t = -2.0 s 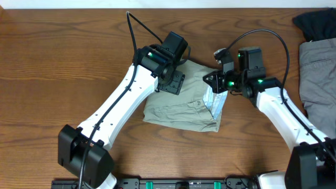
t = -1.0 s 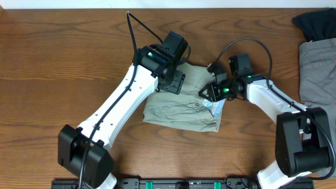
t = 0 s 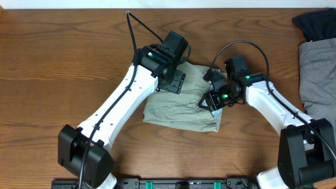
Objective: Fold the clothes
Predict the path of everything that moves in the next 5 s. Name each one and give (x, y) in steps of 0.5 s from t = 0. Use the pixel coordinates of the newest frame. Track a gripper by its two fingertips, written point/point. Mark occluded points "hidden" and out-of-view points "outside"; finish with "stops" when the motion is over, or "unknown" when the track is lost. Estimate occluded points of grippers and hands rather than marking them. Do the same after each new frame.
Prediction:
folded khaki shorts: (185, 98) (185, 98) (185, 98) (193, 102) (196, 106) (196, 106) (196, 106) (201, 111) (205, 114) (208, 116) (212, 118)
robot's left gripper: (159, 79)/(177, 85) (159, 79)/(177, 85) (159, 79)/(177, 85) (158, 78)/(176, 84) (159, 77)/(177, 84) (159, 77)/(177, 84) (159, 77)/(177, 84) (159, 76)/(177, 83) (165, 80)/(183, 87) (182, 105)/(194, 109) (187, 114)/(197, 116)
robot's right gripper: (199, 105)/(206, 102) (199, 111)/(205, 110) (202, 112)/(202, 112) (215, 119)/(215, 119) (212, 112)/(220, 111) (208, 111)/(213, 110) (207, 111)/(207, 111) (220, 130)/(220, 130) (223, 133)/(223, 133) (227, 133)/(227, 133) (229, 124)/(233, 124)

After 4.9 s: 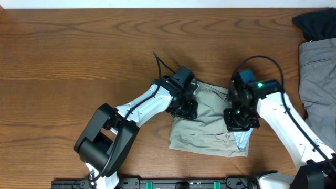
folded khaki shorts: (212, 118) (212, 118) (212, 118) (209, 103) (208, 100) stops
robot's left gripper: (188, 114)/(197, 117) (185, 113)/(198, 115) (172, 108)/(187, 109) (166, 96)/(186, 100) (179, 86)/(182, 88) (179, 93)/(182, 95) (168, 86)/(172, 88) (180, 67)/(188, 73) (171, 83)/(183, 87) (164, 104)/(184, 102) (182, 112)/(199, 103)
robot's right gripper: (229, 129)/(231, 129) (221, 110)/(224, 110) (225, 115)/(225, 115) (212, 87)/(214, 87) (225, 93)/(226, 93) (224, 113)/(224, 113) (234, 123)/(234, 123) (229, 103)/(229, 103) (224, 102)/(224, 102) (222, 102)/(222, 102) (220, 101)/(220, 101)

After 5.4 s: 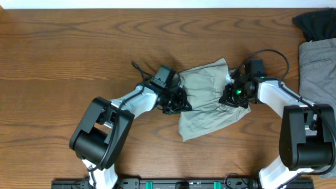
folded khaki shorts: (211, 99) (133, 74) (88, 60) stops
robot's left gripper: (190, 108)/(191, 108) (123, 70)/(123, 70) (95, 79)/(95, 79) (91, 87)/(102, 70) (81, 89)/(103, 78) (54, 120)/(90, 113) (58, 132)/(93, 124) (58, 132)/(93, 124) (65, 119)/(101, 118) (75, 109)/(108, 110) (81, 112)/(112, 113)
robot's right gripper: (220, 102)/(220, 102) (234, 84)/(235, 84) (235, 85)/(235, 86) (232, 86)/(238, 87) (230, 66)/(239, 66) (248, 53)/(271, 52) (247, 56)/(269, 54) (247, 59)/(269, 60) (243, 71)/(264, 74) stops

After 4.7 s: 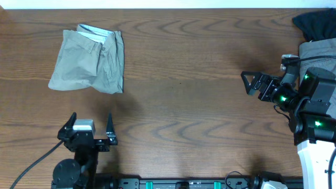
robot's left gripper: (78, 113)/(110, 113) (85, 112)/(115, 112) (90, 111)/(118, 112) stops
robot's right gripper: (242, 73)/(263, 77) (242, 73)/(263, 77) (242, 73)/(263, 77) (242, 73)/(263, 77) (242, 74)/(262, 79) (240, 81)/(270, 70) (235, 112)/(265, 98) (230, 114)/(258, 101) (228, 115)/(254, 102) stops

